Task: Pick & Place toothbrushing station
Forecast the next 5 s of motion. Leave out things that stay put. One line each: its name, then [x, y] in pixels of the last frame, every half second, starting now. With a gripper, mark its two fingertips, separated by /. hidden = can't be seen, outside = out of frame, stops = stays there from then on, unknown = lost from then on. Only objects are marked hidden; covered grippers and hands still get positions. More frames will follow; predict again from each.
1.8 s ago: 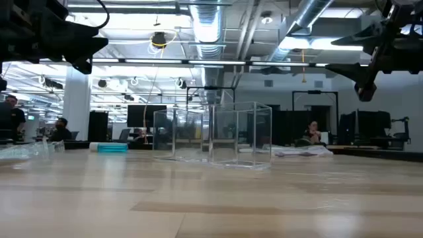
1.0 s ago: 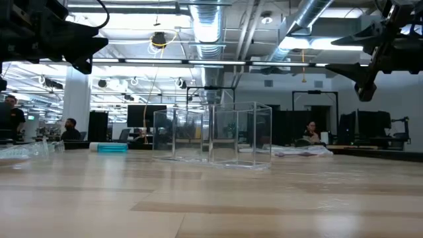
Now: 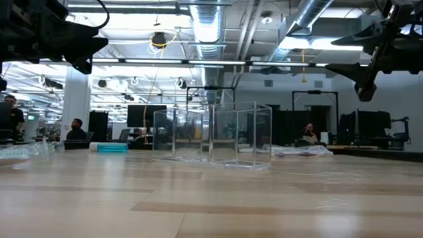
robot's left gripper: [107, 43]/[98, 34] [107, 43]/[98, 34] [107, 43]/[98, 34] [107, 41]/[98, 34] [108, 23]/[100, 15] [113, 32]/[106, 21] [122, 44]/[117, 32] [132, 46]/[131, 34] outside [150, 69]/[152, 69] [114, 115]/[115, 115]
robot's right gripper: [329, 49]/[325, 69] [329, 49]/[325, 69] [329, 49]/[325, 69] [329, 49]/[325, 69] [329, 49]/[325, 69] [329, 49]/[325, 69] [327, 51]/[323, 70] [331, 22]/[326, 42] outside outside outside

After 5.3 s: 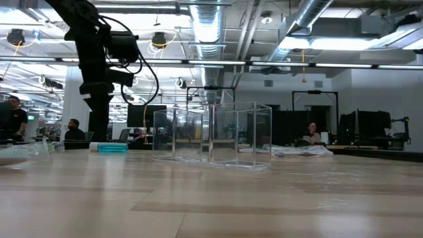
teal bottle with white cap: [108, 147] [108, 147] [108, 147] [108, 147] [108, 147] [124, 137] [148, 112] [189, 37] [195, 16] [211, 15] [218, 23]
robot's left gripper: [106, 124]/[106, 125] [97, 124]/[95, 127] [91, 131]/[87, 134] [98, 136]/[95, 140] [92, 151]/[89, 154] [97, 149]/[98, 150] [141, 116]/[144, 113] [178, 35]/[180, 28] [178, 5]/outside [197, 2]/outside [200, 2]/outside

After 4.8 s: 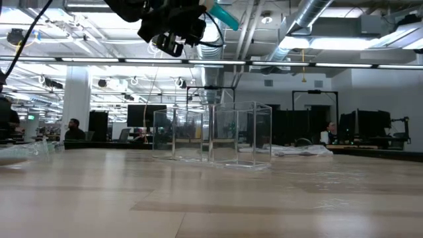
teal bottle with white cap: [220, 14] [214, 37] [225, 36] [222, 23] [219, 10] [218, 2] [220, 1] [222, 0] hidden hidden hidden
robot's left gripper: [203, 4]/outside [197, 31]/[200, 23] [214, 40]/[216, 31] [210, 18]/[213, 10] outside outside outside outside outside outside outside

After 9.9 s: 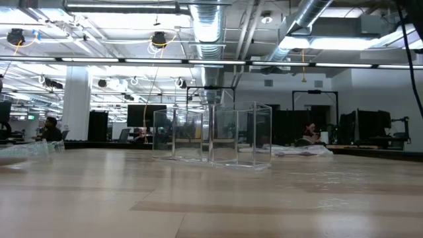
teal bottle with white cap: hidden hidden hidden hidden hidden [221, 18] [233, 42] [227, 70] [206, 91] [199, 110] [200, 123]
robot's left gripper: outside outside outside outside outside outside [248, 30]/[249, 23] [228, 52]/[230, 46] [209, 82]/[211, 77] [206, 100]/[207, 96] [206, 103]/[207, 100]
robot's right gripper: outside outside outside outside outside outside/[239, 5] outside outside outside stops

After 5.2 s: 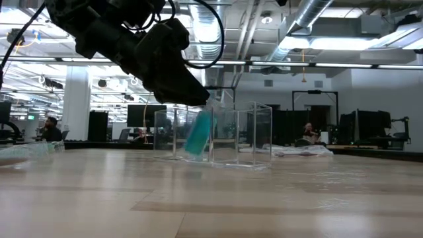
teal tube with white cap: hidden hidden hidden hidden hidden hidden hidden hidden hidden [357, 87] [288, 5]
robot's left gripper: [206, 105]/[208, 97] [213, 56]/[215, 42] outside outside outside outside outside outside outside outside [213, 26]/[218, 21]
robot's right gripper: outside outside outside outside outside/[403, 77] outside/[400, 130] outside/[393, 152] outside outside/[417, 173] [325, 69]/[320, 77] outside

